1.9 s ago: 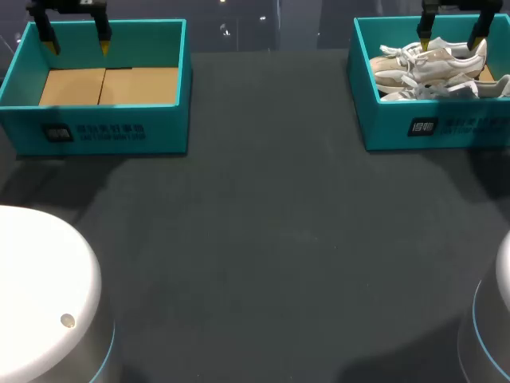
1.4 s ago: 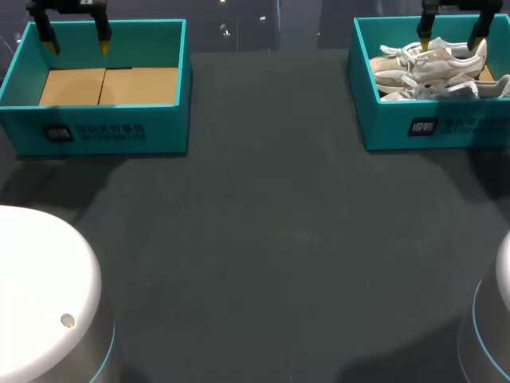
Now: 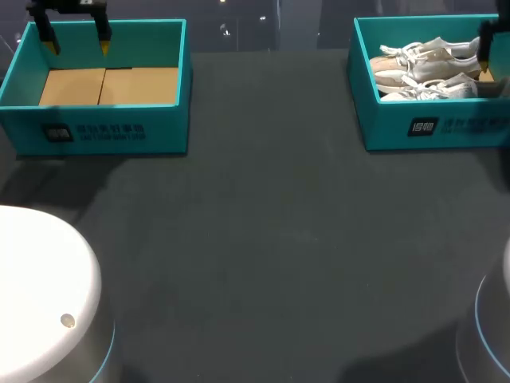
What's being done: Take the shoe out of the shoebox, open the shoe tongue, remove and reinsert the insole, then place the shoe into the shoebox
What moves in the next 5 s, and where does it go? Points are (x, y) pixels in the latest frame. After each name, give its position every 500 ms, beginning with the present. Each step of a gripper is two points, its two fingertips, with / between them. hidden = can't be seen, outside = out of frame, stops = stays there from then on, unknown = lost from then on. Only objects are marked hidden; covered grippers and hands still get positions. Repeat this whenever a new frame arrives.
white sneaker: (447, 101) (447, 101) (447, 101) (447, 100) (447, 98) (446, 96) (448, 91) (457, 69) (465, 51) (453, 56) (422, 96)
robot's right gripper: (485, 73)/outside (491, 86)/outside (497, 93)/outside (494, 100)/outside (494, 104)/outside (500, 105)/outside (506, 102)/outside outside outside outside (508, 86)/outside

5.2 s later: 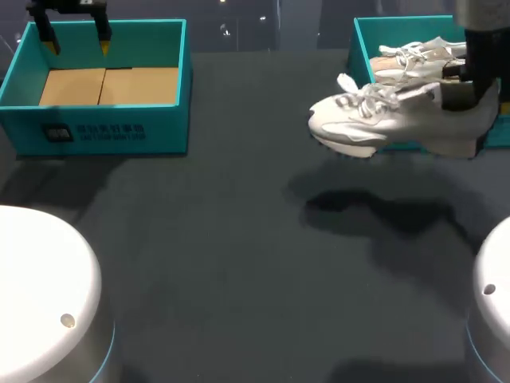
white sneaker: (406, 120) (397, 141) (368, 173) (340, 205) (315, 233) (304, 247) (298, 247) stops
robot's right gripper: (488, 117)/(495, 117) (483, 133)/(490, 132) (447, 187)/(454, 187) (420, 211)/(426, 211) (393, 224)/(399, 223) (381, 236)/(387, 235) (373, 237)/(378, 236) (373, 239)/(379, 239) (374, 243)/(379, 243) (357, 240)/(394, 234) (360, 224)/(405, 207)

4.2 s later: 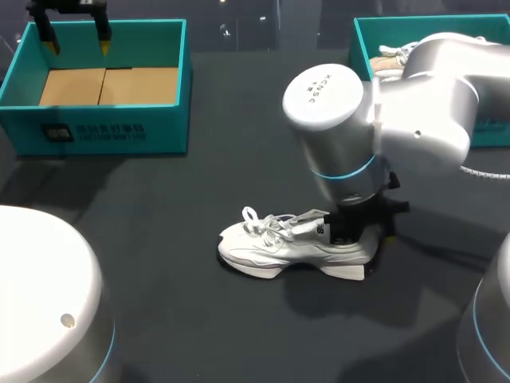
robot's right gripper: (366, 245)/(383, 242) (351, 231)/(396, 220) (370, 225)/(410, 204) (396, 227)/(420, 203) (418, 229)/(417, 206) (428, 242)/(423, 211) (432, 248)/(426, 215) (434, 255)/(428, 223) (429, 266)/(423, 232) (428, 268)/(422, 231) (414, 267)/(410, 231)

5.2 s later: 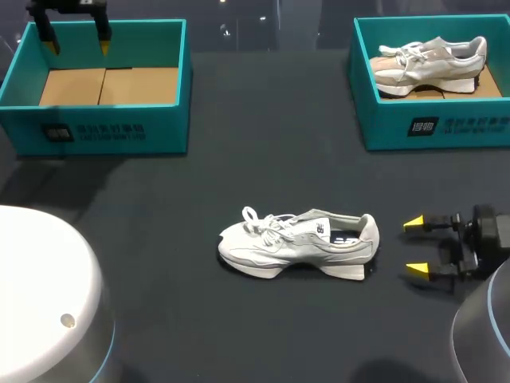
robot's left gripper: (61, 53)/(103, 53) (61, 53)/(103, 53) (61, 53)/(103, 53) (61, 53)/(103, 53) (61, 53)/(103, 53) (61, 53)/(103, 53) (61, 53)/(103, 53) (61, 53)/(103, 53) (61, 53)/(103, 53) (61, 53)/(104, 53) (115, 57)/(160, 54)
robot's right gripper: (406, 269)/(404, 233) (389, 274)/(391, 238) (377, 273)/(383, 238) (366, 272)/(374, 237) (356, 271)/(363, 235) (347, 271)/(353, 235) (341, 268)/(345, 236) (339, 264)/(340, 232) stops

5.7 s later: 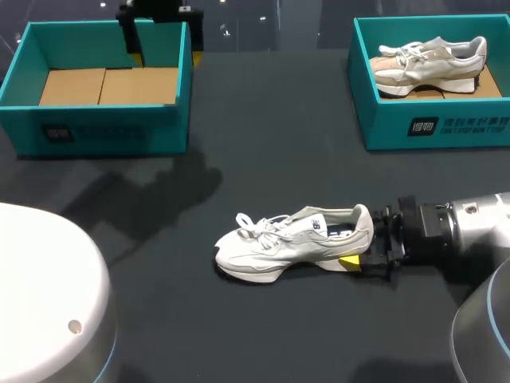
robot's left gripper: (146, 66)/(192, 64) (211, 111)/(260, 109) (255, 159)/(304, 159) (264, 161)/(312, 161) (284, 195)/(332, 194) (292, 209)/(338, 210) (290, 219)/(334, 222) (291, 225)/(329, 231) (291, 228)/(322, 235) (297, 225)/(315, 229) (305, 221)/(307, 221)

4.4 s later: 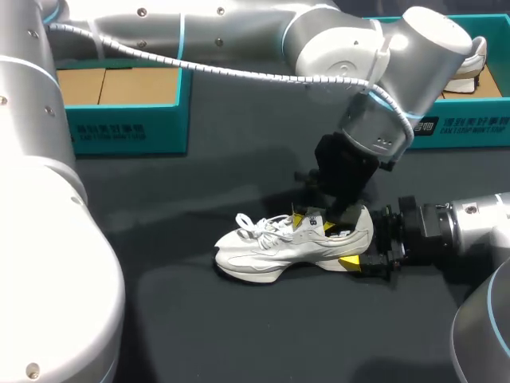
robot's left gripper: (296, 225)/(316, 230) (305, 222)/(310, 223) (288, 220)/(290, 220) (261, 237)/(263, 237) (241, 241)/(243, 241) (225, 250)/(233, 249) (220, 243)/(242, 241) (242, 201)/(266, 199) (284, 160)/(305, 164) (310, 159)/(310, 159) (320, 180)/(320, 180)

